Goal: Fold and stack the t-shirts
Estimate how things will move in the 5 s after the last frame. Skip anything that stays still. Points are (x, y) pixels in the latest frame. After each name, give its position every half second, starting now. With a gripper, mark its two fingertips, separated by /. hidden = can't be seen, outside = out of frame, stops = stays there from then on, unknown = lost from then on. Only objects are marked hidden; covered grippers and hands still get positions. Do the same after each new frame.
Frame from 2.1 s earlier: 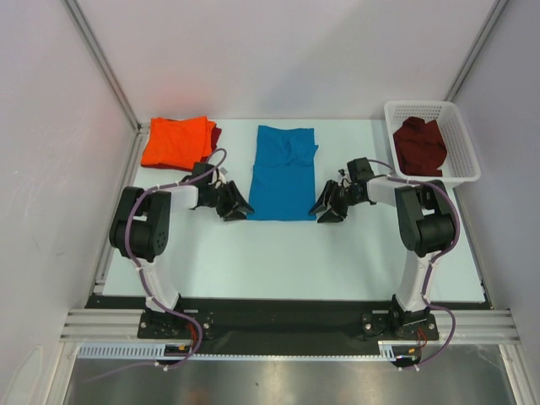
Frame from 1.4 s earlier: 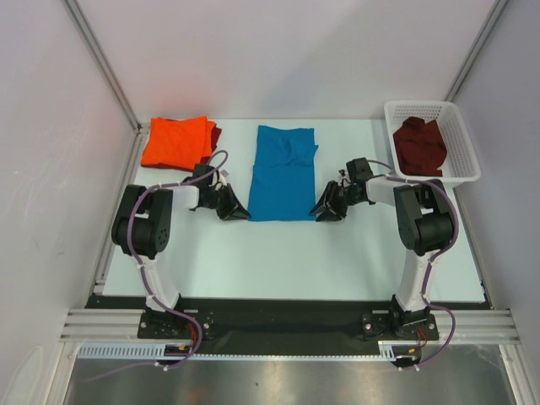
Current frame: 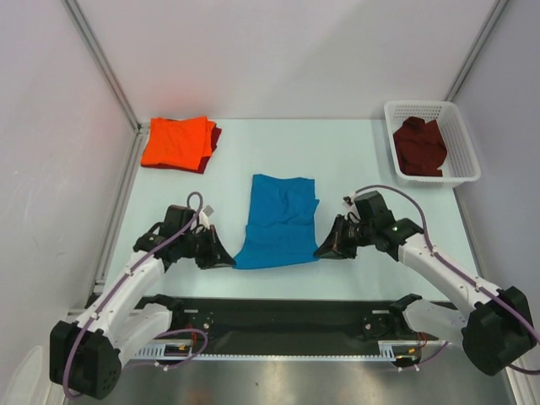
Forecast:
blue t-shirt: (280, 224) (281, 210) (280, 202) (281, 201) stops
robot's left gripper: (234, 263)/(234, 263) (244, 202)/(244, 202) (249, 171)/(249, 171) (254, 177)/(254, 177) (256, 170)/(256, 170) (251, 172)/(255, 169) (242, 156)/(245, 155) (268, 178)/(268, 178) (270, 178)/(270, 178) (261, 175)/(261, 175) (263, 199)/(263, 199)
robot's right gripper: (316, 255)/(316, 255) (316, 205)/(316, 205) (311, 183)/(311, 183) (313, 188)/(313, 188) (312, 181)/(312, 181) (309, 174)/(316, 180) (313, 166)/(319, 169) (299, 176)/(299, 176) (302, 178)/(302, 178) (305, 171)/(305, 171) (296, 197)/(296, 197)

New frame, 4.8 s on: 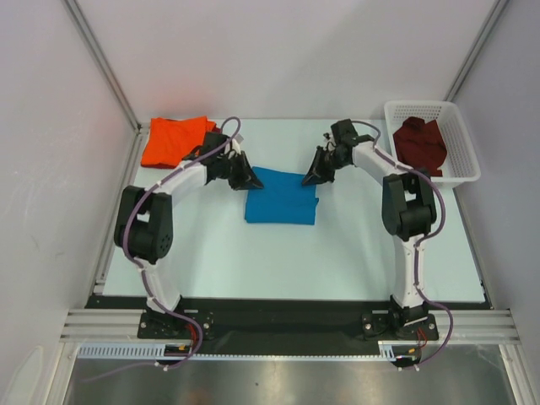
robot's left gripper: (263, 187)/(263, 187) (260, 210)/(260, 210) (252, 219)/(252, 219) (252, 201)/(253, 201) (232, 198)/(238, 193) (210, 196)/(218, 189) (210, 207)/(216, 199) (210, 211)/(216, 202) (209, 212)/(214, 203) (210, 213)/(215, 204) (219, 219)/(226, 205)
robot's right gripper: (302, 185)/(302, 185) (299, 213)/(299, 213) (304, 218)/(304, 218) (300, 208)/(300, 208) (315, 225)/(315, 225) (272, 214)/(289, 209) (265, 232)/(275, 207) (249, 234)/(253, 209) (253, 226)/(258, 206) (253, 221)/(254, 219) (259, 215)/(259, 215)

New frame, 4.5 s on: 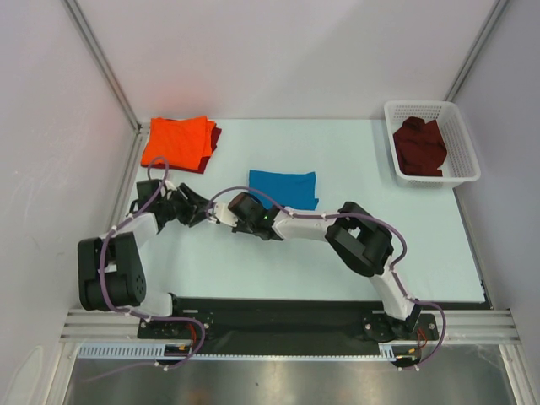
blue t-shirt: (281, 199) (283, 198) (285, 197) (286, 197) (286, 197) (287, 197) (278, 185) (254, 150) (237, 146) (216, 133) (201, 127)
robot's left gripper: (210, 213)/(216, 205) (221, 219)/(228, 205) (247, 214)/(253, 197) (256, 208)/(261, 190) (262, 207)/(268, 190) (266, 201)/(268, 194) (264, 187)/(264, 187) (251, 134)/(251, 134) (228, 135)/(228, 135) (203, 116)/(203, 116) (193, 115)/(193, 115)
robot's right gripper: (253, 221)/(253, 219) (260, 214)/(260, 214) (263, 210)/(263, 210) (264, 210)/(264, 210) (265, 210)/(265, 210) (265, 210)/(265, 210) (268, 212)/(282, 197) (310, 225)/(331, 213) (312, 235)/(333, 224) (299, 237)/(319, 227) (289, 240)/(309, 230)

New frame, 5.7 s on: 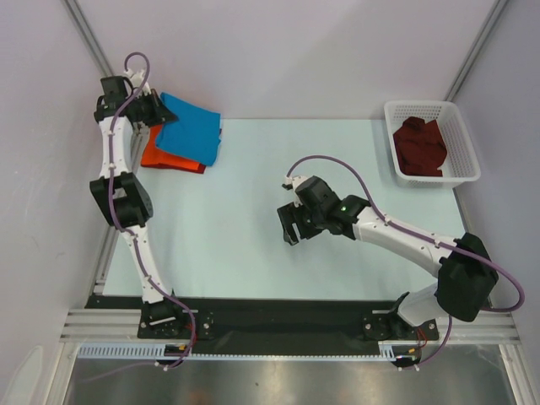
blue t-shirt: (189, 130) (187, 132) (183, 131) (179, 131) (177, 133) (175, 136) stops
robot's left gripper: (177, 118)/(177, 118) (172, 121)/(172, 121) (166, 121)/(166, 121) (162, 121)/(162, 121) (157, 124)/(157, 124) (156, 130)/(156, 130) (140, 130)/(151, 128) (165, 119)/(165, 119) (222, 161)/(232, 158) (226, 219)/(242, 214) (229, 239)/(234, 234)
robot's right gripper: (285, 238)/(305, 228) (284, 237)/(304, 227) (284, 238)/(303, 227) (282, 238)/(301, 228) (281, 237)/(300, 228) (278, 235)/(297, 226) (274, 232)/(294, 223) (278, 229)/(298, 220) (311, 206)/(336, 209) (330, 230)/(348, 238) (336, 242)/(344, 246)

